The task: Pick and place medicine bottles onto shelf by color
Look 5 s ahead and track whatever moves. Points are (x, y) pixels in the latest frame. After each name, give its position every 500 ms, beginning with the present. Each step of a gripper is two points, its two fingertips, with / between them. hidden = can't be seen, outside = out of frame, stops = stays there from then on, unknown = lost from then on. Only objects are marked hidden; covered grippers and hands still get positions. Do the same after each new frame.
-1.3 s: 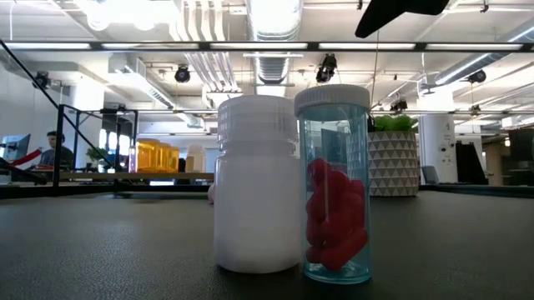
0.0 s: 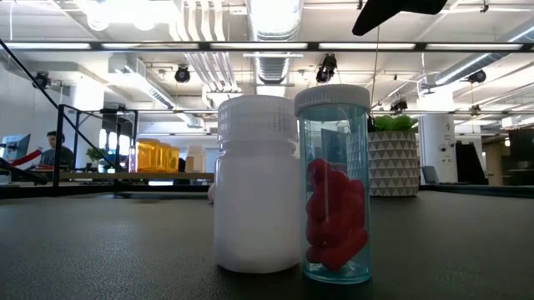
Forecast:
blue bottle with red pills: hidden hidden hidden (190, 165) (189, 174) (189, 180) stops
left gripper: outside outside outside (191, 154)/(198, 153) (190, 166)/(197, 165) (190, 171)/(197, 170) (195, 163)/(202, 163) (205, 125)/(209, 122) (195, 132)/(199, 127) (191, 162)/(194, 157) (189, 165)/(193, 161)
right gripper: (353, 32)/(360, 35) (353, 32)/(360, 35) (353, 32)/(360, 36) (353, 32)/(360, 36) (353, 32)/(360, 36) (353, 32)/(360, 36) (353, 32)/(360, 36) (353, 32)/(360, 36) (351, 32)/(359, 35) (345, 26)/(351, 29) (345, 26)/(351, 29)

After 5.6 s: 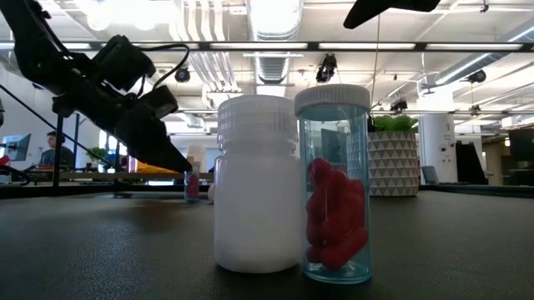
blue bottle with red pills: (192, 182) (194, 182) (194, 182) (206, 167) (217, 151) (221, 136) (221, 145) hidden hidden hidden hidden
left gripper: (187, 172)/(193, 168) (191, 173)/(196, 170) (192, 173)/(197, 170) (202, 159)/(209, 154) (212, 144)/(221, 138) (214, 128)/(228, 122) (212, 136)/(228, 130) (214, 143)/(230, 137) (217, 148)/(233, 142) (219, 151)/(234, 146) (219, 153)/(234, 147)
right gripper: (345, 26)/(351, 29) (343, 25)/(350, 28) (343, 25)/(350, 28) (341, 23)/(347, 26) (338, 21)/(345, 25) (335, 18)/(342, 21) stops

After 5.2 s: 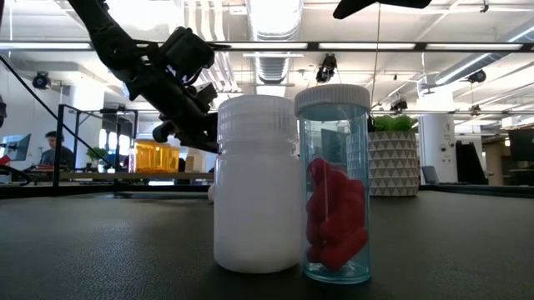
purple pill bottle: (225, 193) (225, 193) (225, 193) (225, 193) (225, 193) (225, 193) (225, 193) (225, 193) (225, 193) (225, 193) (225, 165)
left gripper: (219, 153)/(234, 148) (218, 139)/(237, 133) (221, 106)/(236, 99) (220, 67)/(227, 56) (187, 72)/(188, 55) (125, 68)/(140, 55) (73, 64)/(101, 55) (63, 62)/(90, 54) (53, 59)/(79, 53) (50, 62)/(75, 56) (58, 62)/(84, 55)
right gripper: (333, 16)/(340, 19) (332, 15)/(339, 18) (329, 12)/(336, 16) (329, 12)/(335, 15) (329, 12)/(335, 15) outside outside outside (240, 177)/(250, 182) (234, 190)/(242, 194) (235, 162)/(241, 170)

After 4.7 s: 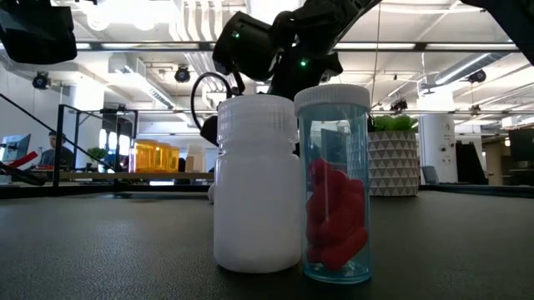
purple pill bottle: (225, 193) (224, 147) (244, 22) hidden hidden hidden hidden hidden hidden hidden (113, 131)
left gripper: (50, 62)/(75, 57) (63, 62)/(89, 53) (123, 12)/(133, 2) outside outside outside outside outside outside outside (112, 124)/(119, 123)
right gripper: (234, 193)/(240, 197) (236, 142)/(242, 152) (250, 19)/(261, 35) outside outside outside outside outside outside outside outside

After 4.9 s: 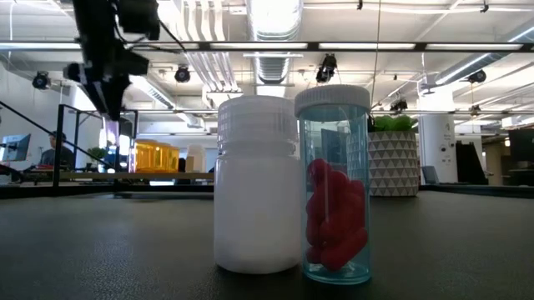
purple pill bottle: (112, 127) (116, 144) (119, 157) stops
left gripper: (111, 121)/(118, 120) (115, 136)/(122, 137) (118, 148)/(125, 150) (117, 147)/(125, 151) (115, 144)/(125, 148) (126, 121)/(139, 120) (152, 70)/(162, 59) (185, 40)/(190, 21) (216, 62)/(216, 47) (248, 83)/(242, 74) (261, 102)/(256, 94)

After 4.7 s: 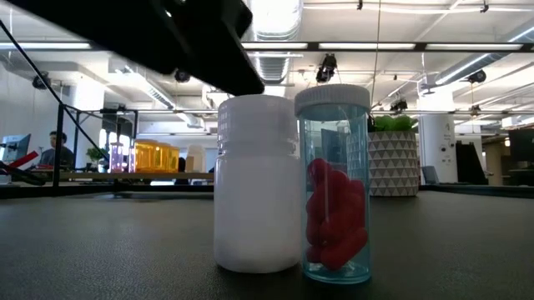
white plastic bottle: (258, 184) (262, 180) (267, 176) (265, 160) (238, 112) (196, 128) (185, 146) (185, 154) stops
left gripper: (260, 92)/(253, 85) (262, 109)/(258, 99) (264, 126)/(264, 114) (262, 130)/(262, 119) (238, 95)/(231, 98) (189, 117)/(203, 120) (175, 141)/(193, 143) (175, 151)/(192, 152) (178, 151)/(194, 152) stops

